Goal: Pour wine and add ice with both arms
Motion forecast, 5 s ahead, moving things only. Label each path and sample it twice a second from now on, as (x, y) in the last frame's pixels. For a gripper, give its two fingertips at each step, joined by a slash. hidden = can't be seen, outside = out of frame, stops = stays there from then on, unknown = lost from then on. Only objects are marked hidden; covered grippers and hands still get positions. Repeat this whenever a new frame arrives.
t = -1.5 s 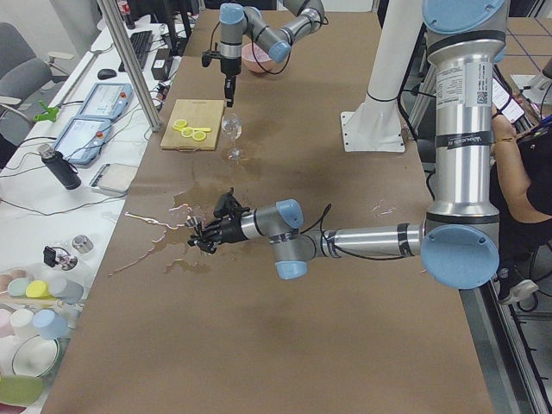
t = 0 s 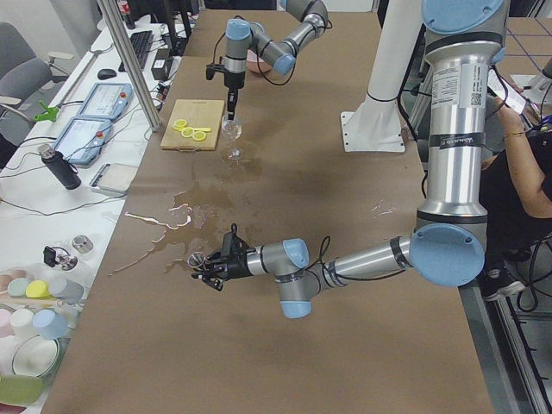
steel jigger: (198, 265) (201, 264) (207, 262) (212, 261) (215, 259) (215, 258) (216, 258) (217, 258) (217, 258) (222, 259) (227, 260)
robot's left gripper: (193, 276)/(194, 270) (193, 276)/(194, 270) (204, 270)/(205, 264) (209, 270)/(210, 264) (211, 266)/(213, 261) (212, 266)/(213, 261) (213, 266)/(214, 261) (214, 265)/(215, 260) (214, 265)/(216, 260) (216, 270)/(220, 256) (218, 272)/(224, 253)
robot's right gripper: (230, 122)/(231, 119) (226, 119)/(228, 113) (215, 104)/(218, 96) (203, 77)/(206, 71) (205, 62)/(208, 55) (213, 46)/(214, 39) (218, 32)/(219, 25) (228, 25)/(230, 19) (239, 24)/(240, 17) (248, 22)/(248, 15) (250, 21)/(251, 14)

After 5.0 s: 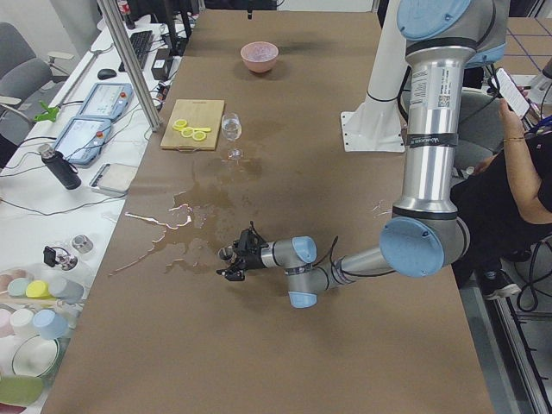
robot's left gripper: (218, 272)/(223, 253) (225, 273)/(231, 252) (225, 271)/(232, 249) (221, 268)/(228, 246) (215, 265)/(221, 243) (209, 262)/(215, 239) (204, 267)/(208, 242) (191, 270)/(195, 244) (191, 283)/(195, 256) (207, 282)/(212, 255) (225, 280)/(231, 252)

